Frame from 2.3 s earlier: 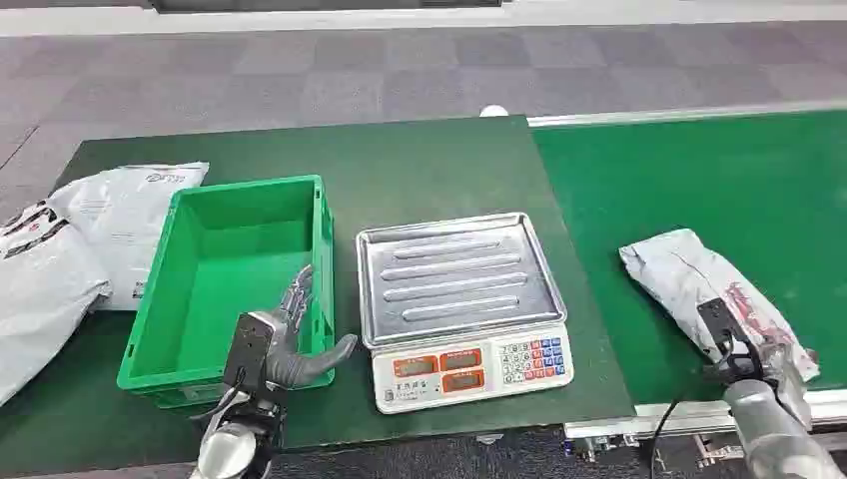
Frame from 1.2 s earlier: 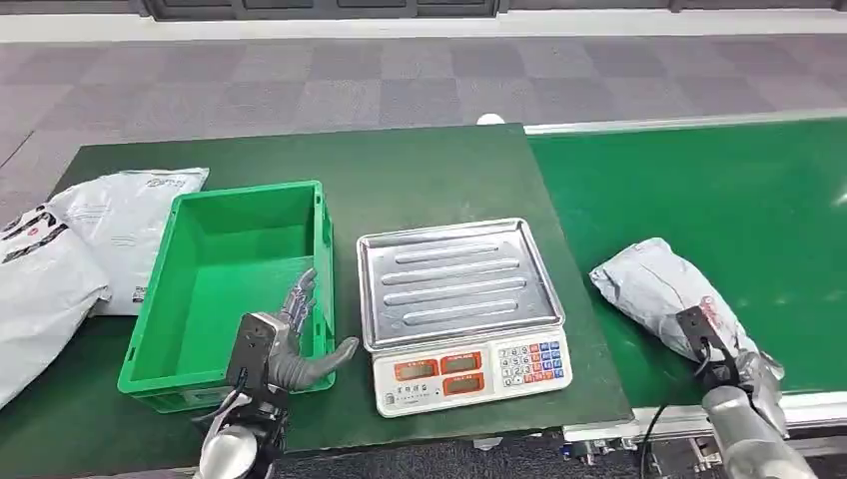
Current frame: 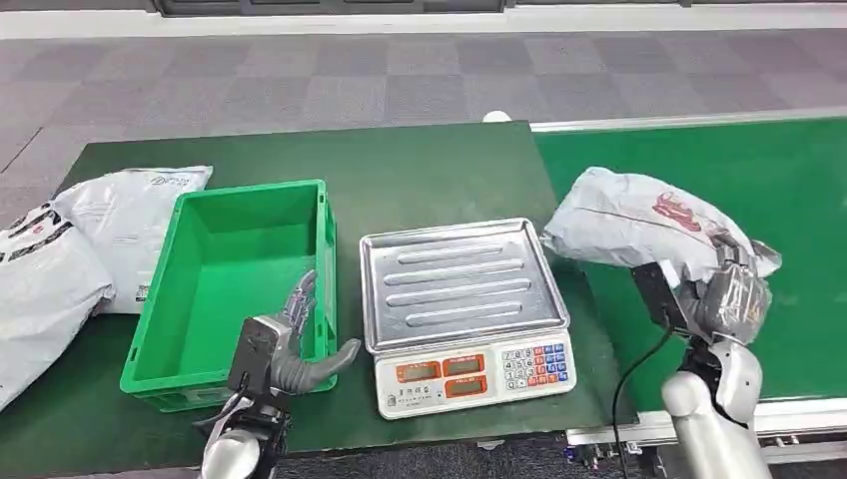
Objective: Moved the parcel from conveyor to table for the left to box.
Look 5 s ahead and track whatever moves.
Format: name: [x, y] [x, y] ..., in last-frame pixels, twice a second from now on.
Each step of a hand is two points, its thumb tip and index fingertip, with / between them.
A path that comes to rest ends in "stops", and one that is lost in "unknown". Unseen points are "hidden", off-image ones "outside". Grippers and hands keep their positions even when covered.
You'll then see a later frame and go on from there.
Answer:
white parcel with red print: [654, 228] [644, 202] [566, 218] [540, 232] [506, 200] [540, 198] [567, 251] [570, 276] [556, 281] [542, 286] [528, 292]
white parcel with red print: hidden hidden hidden hidden hidden [844, 214] [839, 228] [836, 235] [834, 239] [833, 243] [831, 249]
digital scale with steel tray: [467, 318] [467, 318] [467, 318] [467, 318] [467, 318] [467, 318] [462, 317] [457, 315] [451, 312] [446, 309] [443, 308]
left robot hand: [356, 344]/[314, 273] [359, 344]/[316, 271] [361, 343]/[319, 270] [363, 341]/[320, 269] [365, 341]/[327, 266] [369, 337]/[333, 262] [368, 341]/[332, 268] [369, 343]/[332, 270] stops
right robot hand: [688, 271]/[719, 238] [668, 254]/[687, 198] [568, 271]/[573, 217] [537, 284]/[537, 230] [569, 255]/[566, 179] [602, 245]/[609, 172] [582, 316]/[600, 285] [580, 338]/[599, 317] [591, 328]/[603, 293] [601, 318]/[606, 270] [598, 314]/[601, 261]

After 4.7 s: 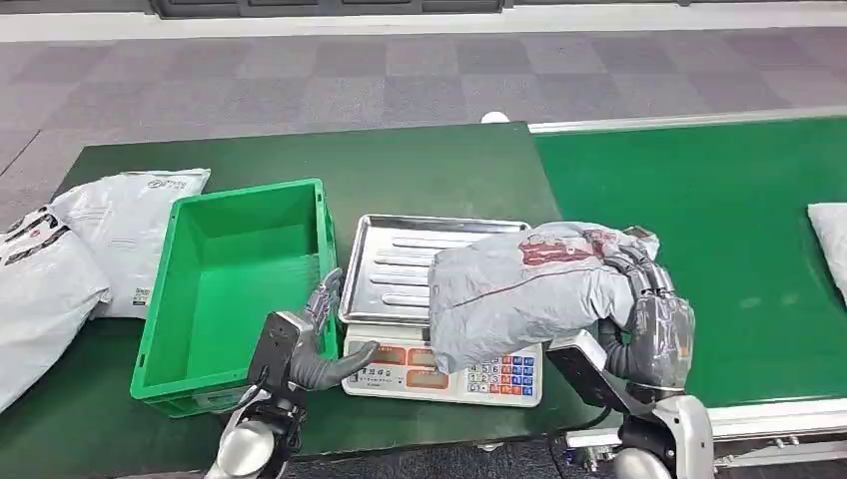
white parcel with red print: [536, 288] [509, 292] [465, 284] [436, 272] [424, 267] [429, 277] [436, 288] [441, 287] [443, 288] [443, 287] [461, 281]
white parcel with red print: [832, 245] [831, 251] [829, 256] [827, 262] [825, 267] [823, 271] [820, 273] [817, 274] [814, 274] stops
left robot hand: [375, 345]/[339, 270] [376, 345]/[340, 269] [377, 344]/[342, 268] [377, 342]/[342, 265] [377, 340]/[342, 264] [375, 339]/[340, 263] [374, 338]/[340, 261] [378, 335]/[345, 258] [380, 319]/[347, 243] [380, 316]/[347, 242] [404, 294]/[405, 236]
right robot hand: [605, 314]/[607, 261] [581, 306]/[583, 257] [539, 287]/[538, 244] [506, 273]/[501, 223] [486, 262]/[475, 205] [490, 310]/[494, 239] [506, 356]/[525, 275] [547, 339]/[561, 260] [576, 292]/[613, 229] [592, 277]/[647, 229] [593, 245]/[650, 201]

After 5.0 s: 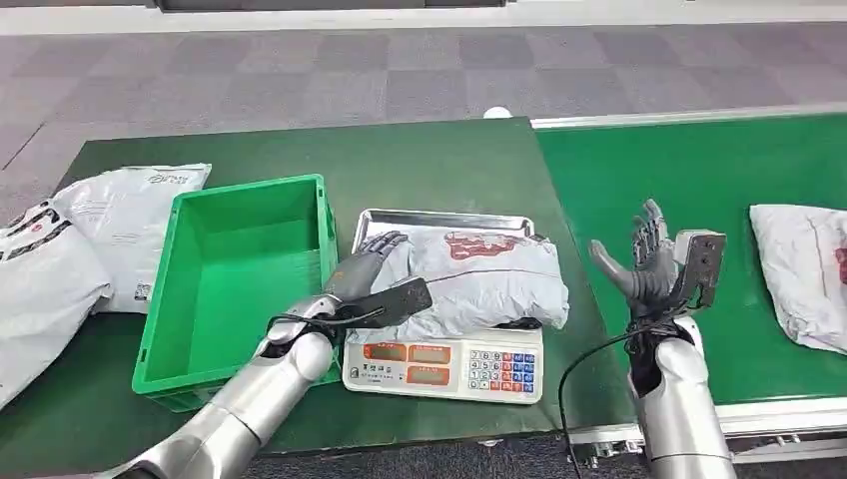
white parcel with red print: [461, 281] [466, 277] [480, 278] [482, 287] [499, 306] [408, 185] [241, 198] [229, 241] [246, 291] stops
white parcel with red print: [809, 277] [805, 279] [801, 279] [795, 279] [790, 279] [783, 279] [777, 279] [772, 279] [765, 279] [760, 279] [752, 280]
left robot hand: [404, 294]/[405, 236] [421, 299]/[435, 258] [426, 303]/[433, 274] [423, 307]/[435, 282] [429, 308]/[443, 282] [364, 238]/[373, 196] [216, 269]/[197, 228] [195, 307]/[177, 273] [245, 340]/[224, 259] [258, 337]/[244, 255] [302, 315]/[283, 235]
right robot hand: [593, 245]/[650, 201] [580, 229]/[633, 179] [574, 232]/[623, 185] [577, 250]/[622, 205] [581, 261]/[630, 216] [578, 266]/[629, 213] [601, 286]/[658, 234] [613, 295]/[675, 242] [611, 284]/[671, 230] [607, 279]/[667, 228] [578, 284]/[635, 228]

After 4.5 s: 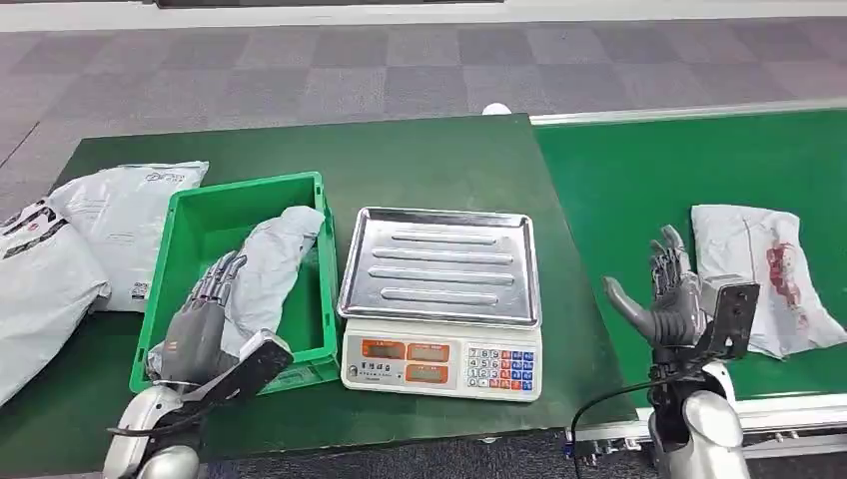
white parcel with red print: [760, 279] [752, 280] [745, 281] [738, 282] [731, 282] [724, 282] [716, 282] [709, 282] [701, 282] [691, 282] [681, 283]
left robot hand: [258, 337]/[244, 255] [302, 315]/[283, 235] [345, 292]/[323, 214] [349, 287]/[323, 232] [318, 284]/[324, 239] [353, 297]/[327, 245] [362, 310]/[326, 246] [364, 311]/[330, 246] [372, 316]/[339, 249] stops
right robot hand: [607, 279]/[667, 228] [578, 284]/[635, 228] [549, 288]/[602, 229] [528, 298]/[581, 237] [537, 292]/[594, 236] [614, 286]/[677, 239] [666, 299]/[721, 268] [688, 326]/[748, 299] [705, 335]/[762, 307] [705, 337]/[764, 309] [698, 337]/[742, 318]

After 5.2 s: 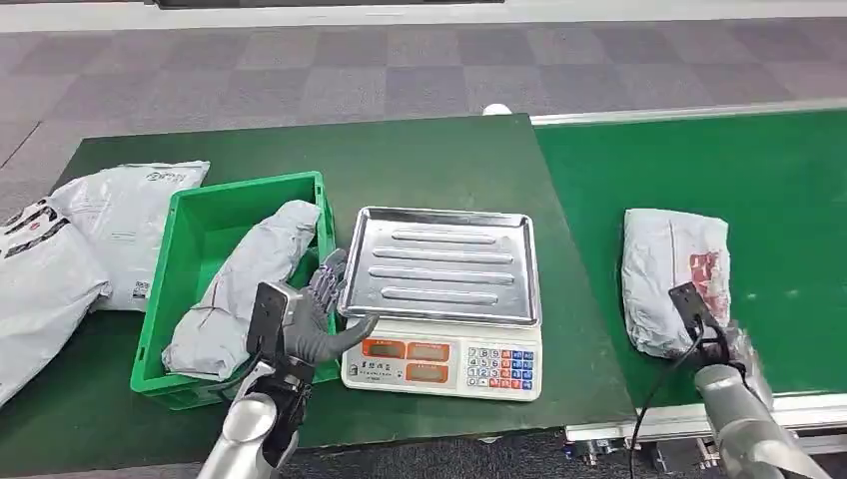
white parcel with red print: [676, 283] [653, 281] [638, 268] [630, 247] [638, 181] [646, 115] [575, 117] [488, 126] [484, 252] [488, 341] [495, 358]
left robot hand: [376, 319]/[344, 251] [368, 322]/[336, 254] [364, 324]/[330, 256] [361, 326]/[324, 258] [365, 324]/[329, 255] [368, 322]/[333, 253] [371, 318]/[337, 249] [377, 314]/[344, 245] [365, 319]/[330, 250] [354, 327]/[319, 253] [349, 336]/[316, 255]
right robot hand: [695, 337]/[732, 323] [670, 333]/[701, 306] [652, 306]/[676, 274] [638, 266]/[655, 233] [662, 191]/[676, 150] [686, 116]/[697, 66] [615, 105]/[623, 59] [535, 97]/[532, 58] [516, 269]/[518, 224] [512, 398]/[522, 343] [525, 443]/[535, 375]

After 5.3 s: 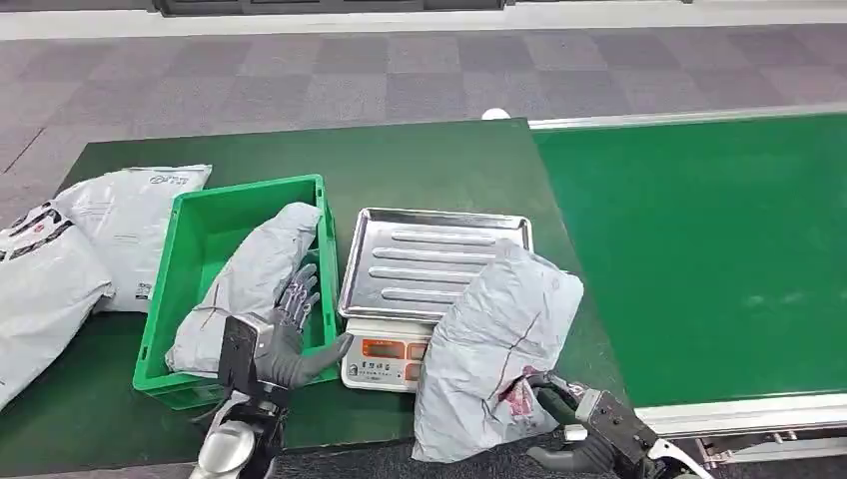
white parcel with red print: [494, 353] [492, 346] [490, 339] [489, 335] [495, 335] [504, 337] [507, 340] [500, 341] [494, 343] stops
left robot hand: [349, 337]/[316, 255] [367, 341]/[346, 256] [385, 345]/[375, 256] [421, 365]/[426, 274] [459, 389]/[494, 303] [484, 409]/[524, 329] [494, 389]/[511, 364] [486, 385]/[509, 357] [478, 381]/[508, 351] [471, 377]/[506, 342] [468, 374]/[502, 328]
right robot hand: [529, 453]/[528, 378] [552, 349]/[573, 277] [574, 245]/[619, 175] [589, 196]/[646, 135] [610, 233]/[664, 187] [615, 243]/[668, 201] stops

